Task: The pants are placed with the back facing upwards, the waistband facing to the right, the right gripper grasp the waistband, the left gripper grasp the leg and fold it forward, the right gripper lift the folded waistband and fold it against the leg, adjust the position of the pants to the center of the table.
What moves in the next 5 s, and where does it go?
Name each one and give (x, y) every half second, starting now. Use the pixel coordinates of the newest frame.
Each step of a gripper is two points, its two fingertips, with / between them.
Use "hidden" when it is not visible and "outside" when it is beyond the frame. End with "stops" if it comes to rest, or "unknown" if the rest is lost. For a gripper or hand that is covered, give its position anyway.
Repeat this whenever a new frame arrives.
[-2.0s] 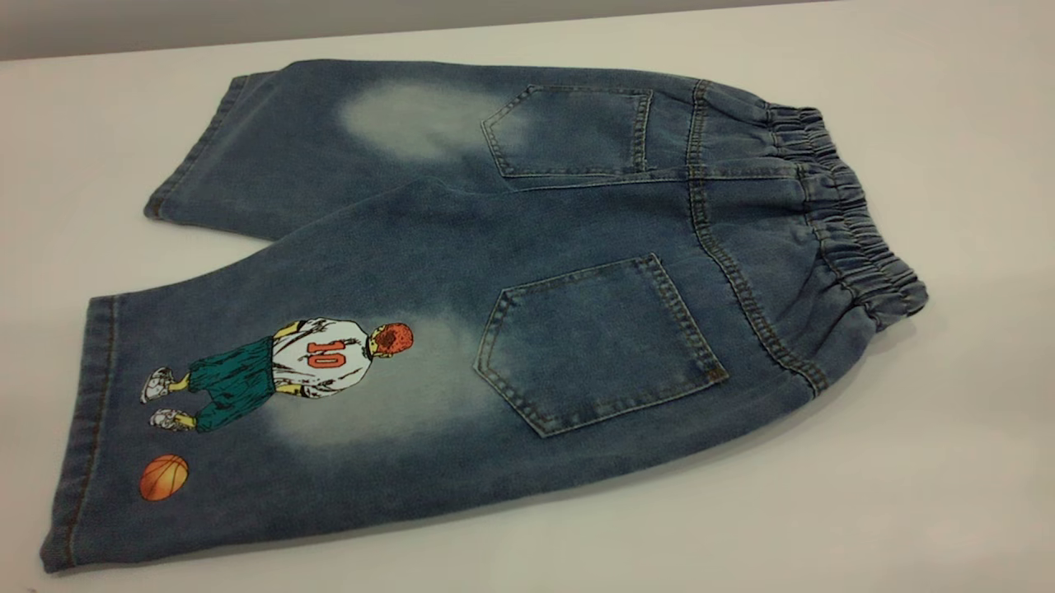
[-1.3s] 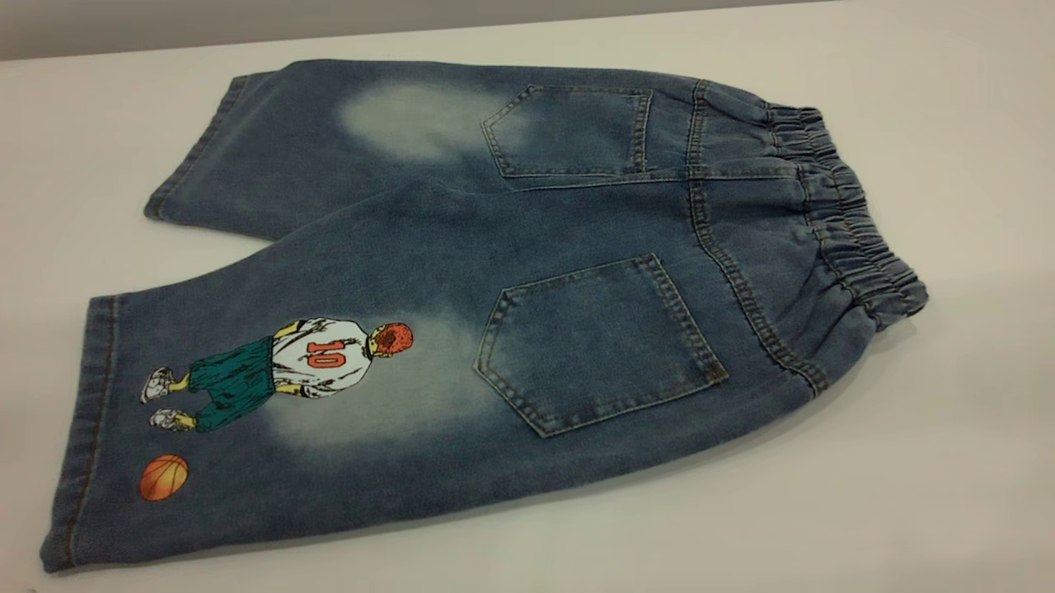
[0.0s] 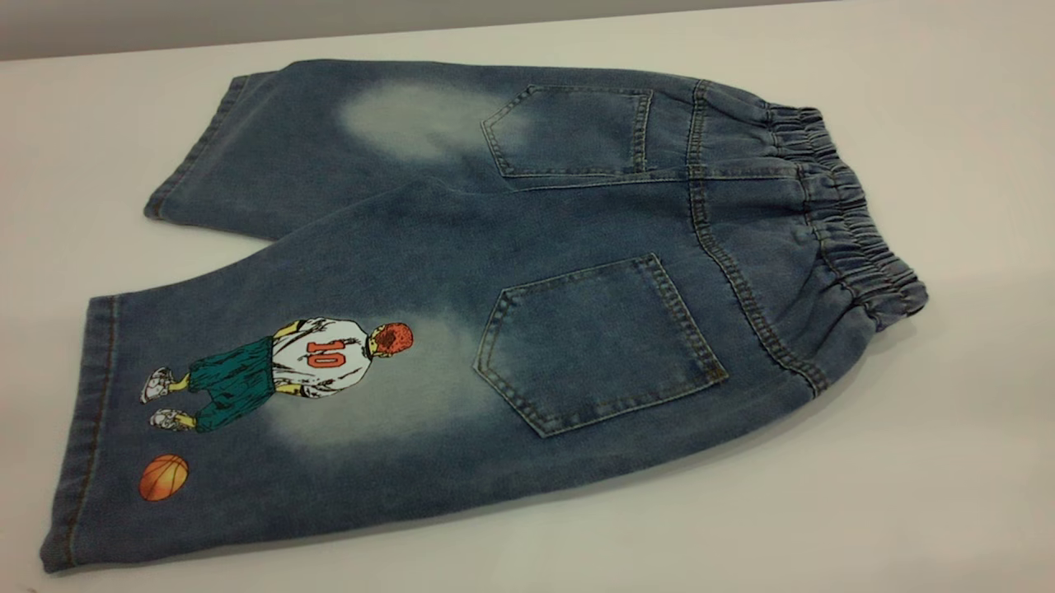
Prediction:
robot's left gripper: outside outside outside outside outside outside outside outside outside outside outside/(10, 38)
robot's right gripper: outside outside outside outside (853, 33)/(909, 74) (976, 119)/(1023, 172) (940, 241)/(985, 288) (895, 278)/(931, 324) (877, 283)/(901, 328) (890, 305)/(891, 308) (890, 315)/(891, 318)

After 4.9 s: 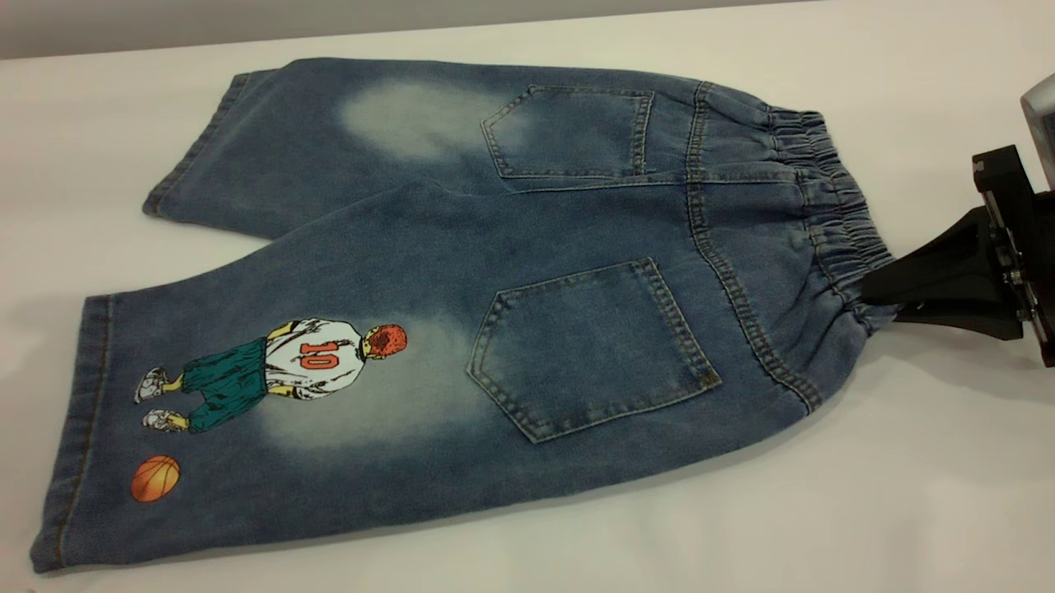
robot's left gripper: outside outside/(25, 275) outside/(40, 408) (6, 531)/(96, 507) (16, 517)/(102, 499) (32, 533)/(116, 515) (38, 526)/(120, 508) (41, 527)/(123, 509) (44, 529)/(125, 515) (80, 543)/(140, 535) (106, 514)/(117, 513)

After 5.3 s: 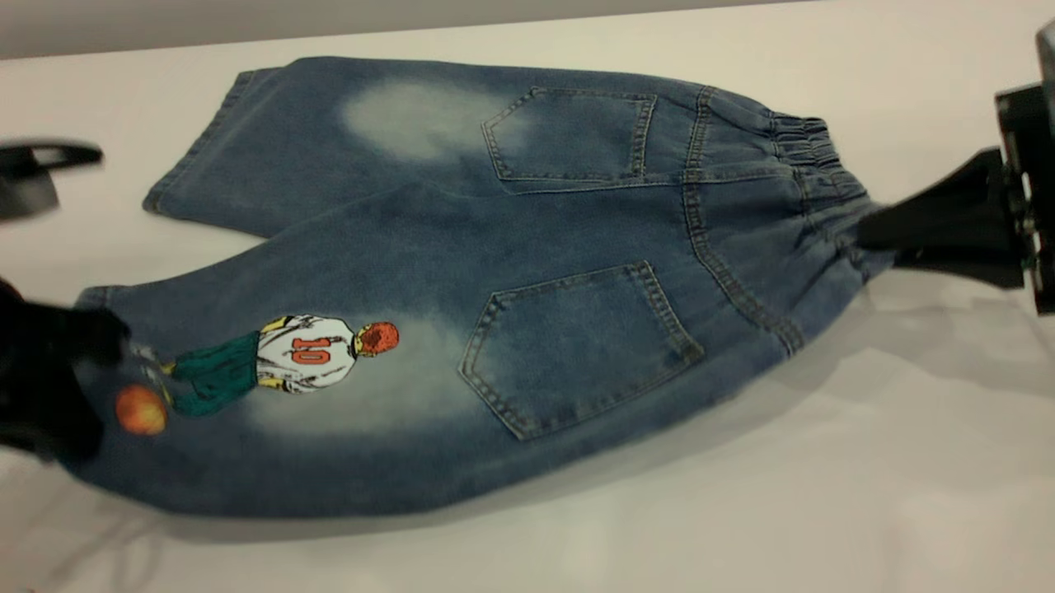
blue denim pants: (458, 280) (462, 208) (464, 153) (473, 116) (491, 105) (500, 109) (488, 117) (480, 123) (476, 128) (473, 134) (453, 133)
robot's left gripper: (96, 442)/(106, 440) (83, 230)/(94, 228) (116, 121)/(126, 118) (200, 66)/(209, 64) (254, 19)/(262, 18) (267, 26)/(274, 25) (268, 38)/(278, 37) (236, 4)/(297, 3) (241, 32)/(304, 29) stops
robot's right gripper: (889, 261)/(890, 265) (898, 172)/(899, 176) (899, 78)/(900, 82) (892, 54)/(893, 58) (877, 48)/(879, 51) (873, 39)/(884, 63) (868, 32)/(892, 86) (869, 35)/(890, 84) (845, 78)/(873, 124) (818, 114)/(851, 155) (788, 99)/(816, 138)

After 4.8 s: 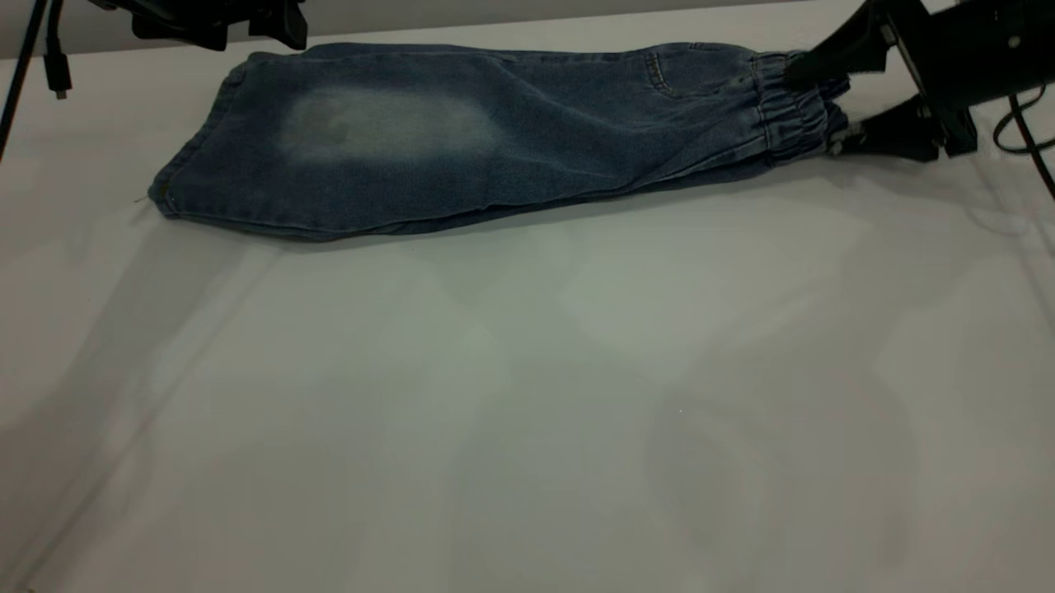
blue denim pants: (471, 133) (433, 133) (432, 132) (429, 132) (427, 133) (419, 127) (403, 126) (386, 126) (376, 125) (375, 125) (362, 122)
robot's left gripper: (243, 39)/(305, 37) (242, 36)/(305, 34) (307, 6)/(368, 8) (384, 38)/(440, 43) (386, 116)/(437, 129) (384, 139)/(434, 154) (384, 140)/(434, 155) (353, 72)/(403, 91) (222, 10)/(279, 25) (230, 103)/(284, 113) (238, 129)/(292, 138)
robot's right gripper: (806, 100)/(835, 144) (759, 133)/(783, 157) (768, 154)/(770, 155) (764, 153)/(766, 155) (762, 151)/(764, 153) (741, 74)/(743, 76) outside outside outside outside outside

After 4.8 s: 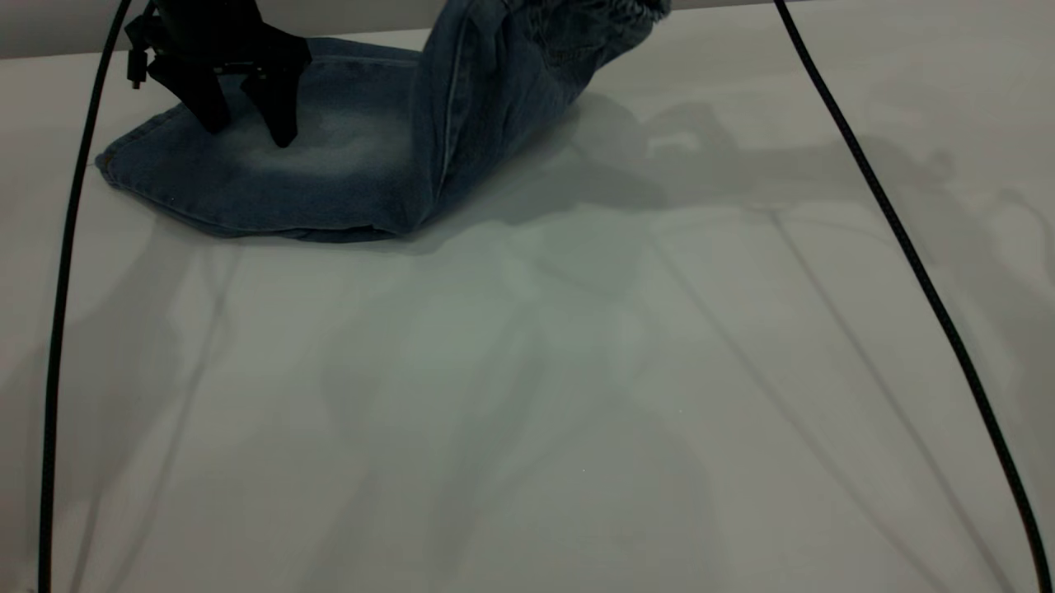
blue denim pants: (373, 124) (340, 120) (337, 123) (335, 126) (333, 129) (318, 137) (314, 142) (315, 142) (315, 142) (316, 142) (345, 152)
robot's left gripper: (237, 129)/(290, 138) (242, 130)/(295, 138) (242, 130)/(295, 138) (233, 93)/(288, 102) outside outside outside outside outside (285, 82)/(310, 113) (314, 168)/(335, 196)
robot's right gripper: outside outside outside outside outside (273, 27)/(276, 30) outside/(289, 51) outside outside outside outside

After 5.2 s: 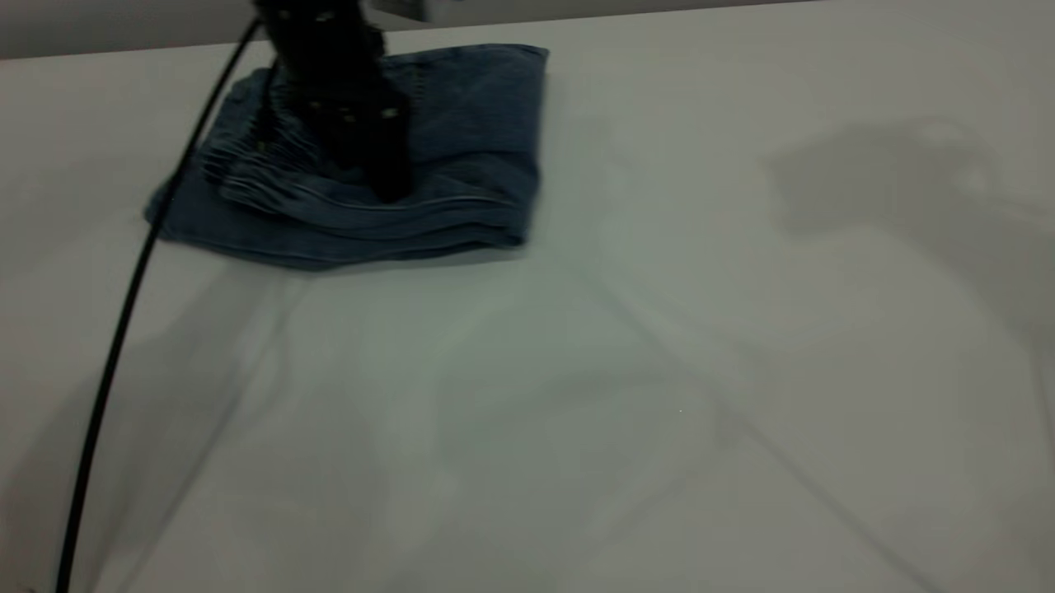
blue denim pants: (366, 160) (440, 186) (473, 198) stops
robot's left gripper: (370, 179)/(400, 198) (482, 214)/(523, 230) (486, 96)/(525, 120) outside outside outside outside outside outside outside outside

